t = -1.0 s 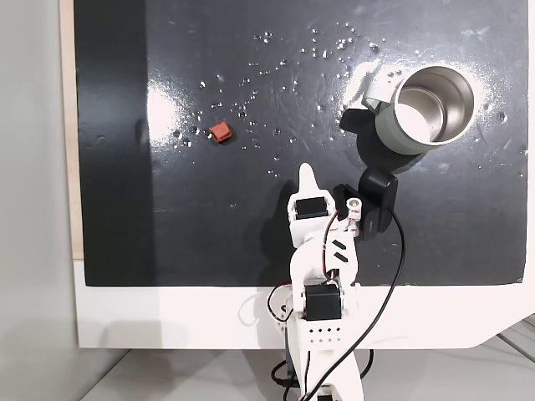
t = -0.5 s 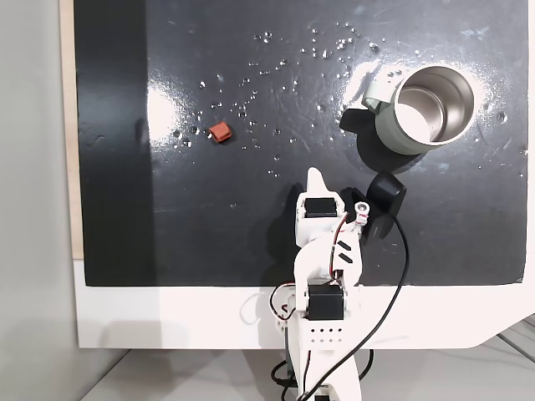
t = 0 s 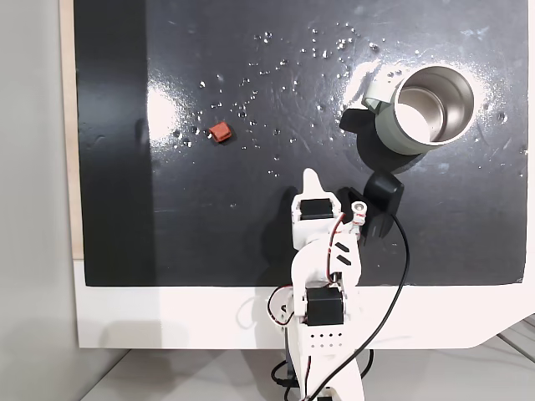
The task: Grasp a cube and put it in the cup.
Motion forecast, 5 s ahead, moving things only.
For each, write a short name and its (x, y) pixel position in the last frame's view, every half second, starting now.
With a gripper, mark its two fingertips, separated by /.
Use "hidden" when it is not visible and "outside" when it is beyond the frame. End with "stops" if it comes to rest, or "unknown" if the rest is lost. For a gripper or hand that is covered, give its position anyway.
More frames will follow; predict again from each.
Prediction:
white robot gripper: (308, 170)/(309, 175) (275, 129)/(277, 134) (232, 135)/(235, 142) (221, 125)/(229, 146) (218, 118)/(229, 144) (218, 118)/(230, 144) (216, 121)/(227, 143) (215, 123)/(224, 142) (213, 121)/(221, 138) (218, 108)/(226, 126) (275, 92)/(278, 111)

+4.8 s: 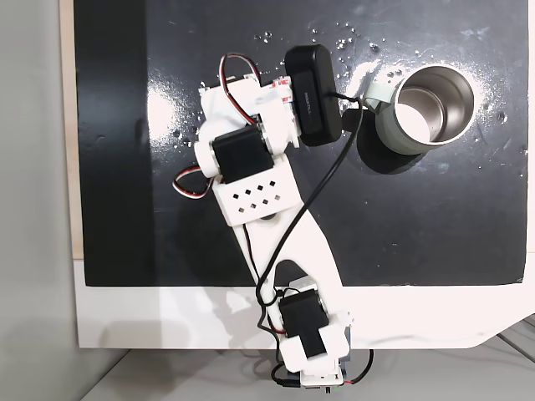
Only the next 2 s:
small red cube: hidden hidden (436, 81) (439, 110) (419, 128)
white robot gripper: (232, 98)/(238, 117) (339, 84)/(338, 102) (442, 74)/(433, 91) (446, 104)/(436, 119) (448, 92)/(429, 124)

